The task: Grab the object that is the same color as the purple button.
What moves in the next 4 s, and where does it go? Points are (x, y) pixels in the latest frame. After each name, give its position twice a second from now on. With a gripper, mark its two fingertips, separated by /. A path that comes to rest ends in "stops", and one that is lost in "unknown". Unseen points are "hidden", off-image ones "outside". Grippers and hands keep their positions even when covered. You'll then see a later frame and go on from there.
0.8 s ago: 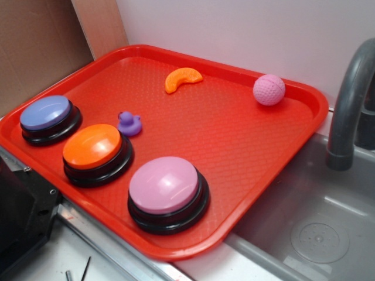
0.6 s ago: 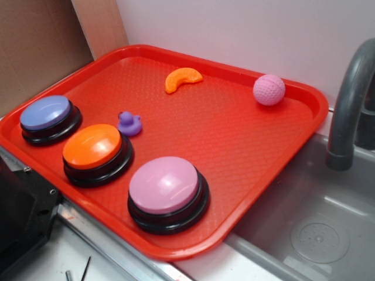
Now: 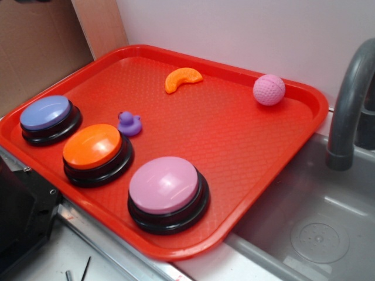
purple rubber duck: (129, 124) (129, 124) (129, 124) (129, 124) (127, 124) (121, 122) (116, 106) (104, 40) (97, 0)
robot's right gripper: outside/(38, 6) (45, 47)/(94, 41) (70, 73)/(117, 68) (91, 101)/(135, 99) (104, 125)/(146, 125) (104, 138)/(136, 137) (102, 117)/(132, 114) (99, 51)/(131, 42) outside

